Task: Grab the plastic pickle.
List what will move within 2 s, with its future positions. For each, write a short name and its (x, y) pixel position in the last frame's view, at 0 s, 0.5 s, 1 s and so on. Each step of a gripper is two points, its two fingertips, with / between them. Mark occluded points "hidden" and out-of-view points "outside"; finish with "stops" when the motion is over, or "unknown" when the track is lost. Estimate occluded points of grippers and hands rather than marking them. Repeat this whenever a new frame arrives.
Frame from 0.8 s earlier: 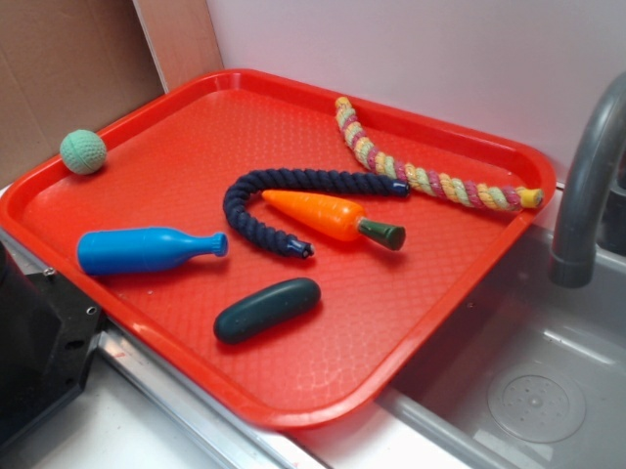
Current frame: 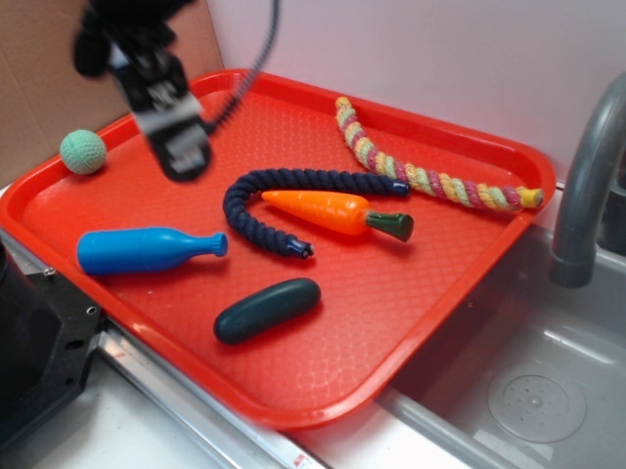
dark green plastic pickle: (267, 311) (267, 311) (268, 313) (225, 257) (135, 107)
robot's right gripper: (152, 104)/(184, 151) (230, 222)/(253, 282) (286, 299)/(303, 366) (274, 311)/(288, 357) (145, 109)/(180, 130)

